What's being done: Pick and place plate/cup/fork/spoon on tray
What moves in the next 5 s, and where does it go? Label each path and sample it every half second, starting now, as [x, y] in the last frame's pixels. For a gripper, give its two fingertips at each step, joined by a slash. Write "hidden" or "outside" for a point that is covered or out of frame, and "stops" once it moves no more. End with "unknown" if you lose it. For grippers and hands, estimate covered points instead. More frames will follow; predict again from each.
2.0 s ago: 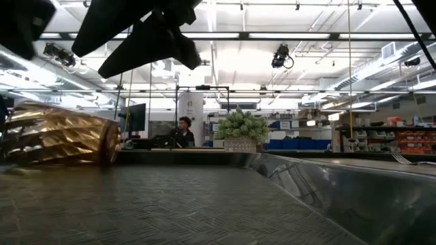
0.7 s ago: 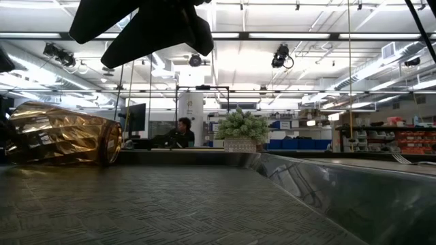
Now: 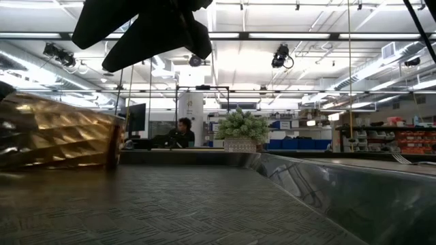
amber faceted cup: [54, 132] [71, 132] [71, 132] [80, 131] [97, 130] [109, 129] [89, 131] [82, 132] [82, 132] [72, 126] [49, 117]
robot's left gripper: [33, 119]/outside [41, 134]/[4, 138] [56, 120]/[34, 133] [59, 155]/[30, 160] [40, 154]/outside [18, 144]/outside [17, 140]/outside [53, 144]/[21, 140] [64, 129]/[50, 128] [73, 134]/[72, 134] [17, 105]/[15, 105]
robot's right gripper: [80, 46]/[107, 68] [80, 46]/[107, 68] [76, 43]/[105, 67] [72, 31]/[104, 57] [93, 66]/[121, 81] [128, 137]/[151, 139] [112, 157]/[136, 161] [109, 158]/[134, 162] [111, 165]/[133, 169] [120, 159]/[132, 160] [120, 142]/[132, 144]

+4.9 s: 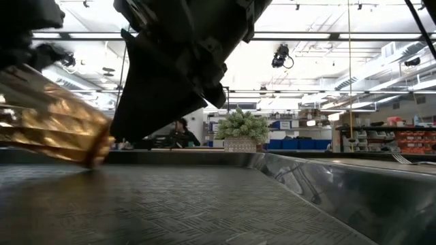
amber faceted cup: [49, 117] hidden [0, 106] [0, 115] [0, 120] [1, 122] [1, 122] [1, 122] hidden hidden hidden
robot's left gripper: [42, 112]/[41, 112] outside [4, 93]/[2, 93] [4, 97]/[2, 97] [13, 104]/[8, 103] [22, 104]/[2, 104] [43, 73]/[27, 72] [46, 23]/[36, 14] [51, 20]/[40, 12] [66, 21]/[58, 15] [71, 20]/[62, 16]
robot's right gripper: [115, 138]/[128, 141] [113, 136]/[125, 138] [111, 138]/[122, 140] [100, 127]/[113, 131] [100, 121]/[113, 123] [100, 123]/[112, 124] [89, 112]/[101, 115] [82, 116]/[94, 119] [46, 67]/[59, 74] outside outside

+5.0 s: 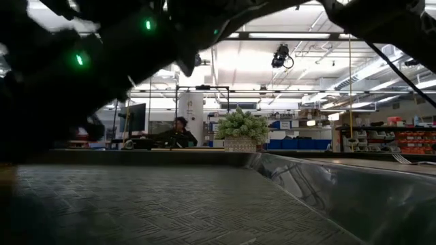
amber faceted cup: hidden [16, 122] [93, 125] [110, 127] [110, 127] [110, 127] [116, 129] [131, 131] [163, 132] [191, 133] [189, 133]
dark rectangular tray: [163, 196] [187, 191] [198, 180] [203, 174] [203, 174] [203, 174] [203, 169] [217, 165] [251, 163] [262, 164] [251, 165]
robot's left gripper: [71, 20]/[62, 16] [70, 20]/[61, 16] [63, 18]/[52, 11] outside outside outside outside outside outside outside outside
robot's right gripper: outside [46, 183]/[60, 180] [139, 181]/[143, 176] [46, 99]/[63, 104] outside/[56, 120] [189, 194]/[198, 180] [280, 181]/[280, 167] [255, 182]/[255, 169] [252, 177]/[255, 171] [253, 178]/[256, 171] [224, 174]/[227, 168]

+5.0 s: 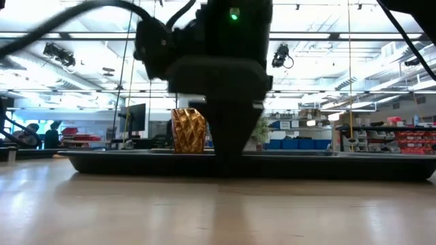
amber faceted cup: [189, 133] [189, 133] [187, 133] [184, 133] [173, 133] [169, 132] [168, 132] [169, 132] stops
dark rectangular tray: [251, 165] [251, 165] [251, 165] [251, 165] [251, 165] [251, 165] [251, 165] [257, 165] [260, 165] [264, 165] [273, 165]
robot's left gripper: outside outside [38, 39]/[24, 34] [28, 93]/[14, 96] [4, 121]/outside [10, 120]/outside [31, 168]/[12, 175] [65, 165]/[46, 171] [32, 145]/outside [76, 159]/[66, 167] [111, 142]/[98, 147]
robot's right gripper: [224, 174]/[227, 168] [222, 103]/[227, 94] [222, 121]/[225, 112] [210, 125]/[209, 116] [192, 123]/[193, 116] [171, 111]/[175, 103] [8, 21]/[42, 39] outside outside outside outside

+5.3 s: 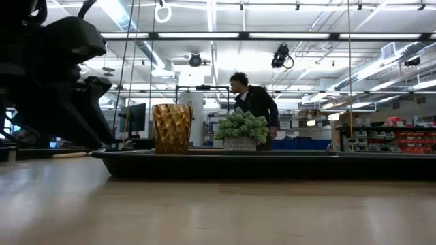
amber faceted cup: [172, 131] [172, 131] [172, 131] [172, 131] [172, 131] [172, 131] [172, 131] [170, 131] [167, 131] [163, 131] [161, 131]
dark rectangular tray: [278, 165] [278, 165] [278, 165] [278, 165] [278, 165] [278, 165] [277, 165] [275, 164] [270, 164] [266, 163] [264, 163]
robot's left gripper: [111, 141]/[99, 146] [23, 167]/outside [21, 170]/outside [21, 172]/outside outside [5, 92]/outside outside [4, 63]/outside [7, 29]/outside [7, 32]/outside [7, 33]/outside
robot's right gripper: outside outside outside outside outside outside outside outside outside [245, 79]/[246, 78] [231, 161]/[232, 157]

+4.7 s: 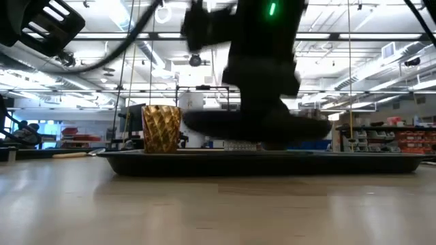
black round plate: [257, 127] [250, 138] [251, 146] stops
robot's left gripper: [7, 33]/outside [7, 33]/outside outside outside outside [49, 33]/[5, 8] outside outside [207, 11]/[210, 7] [198, 51]/[199, 51] [214, 48]/[215, 47]
robot's right gripper: [246, 136]/[247, 135] [224, 159]/[227, 151] [295, 131]/[295, 121] [366, 126]/[366, 119] [378, 175]/[382, 170] [369, 157]/[374, 156] [358, 138]/[363, 137] [403, 138]/[405, 132] [387, 111]/[391, 109] [380, 104]/[382, 101] [364, 78]/[366, 78]

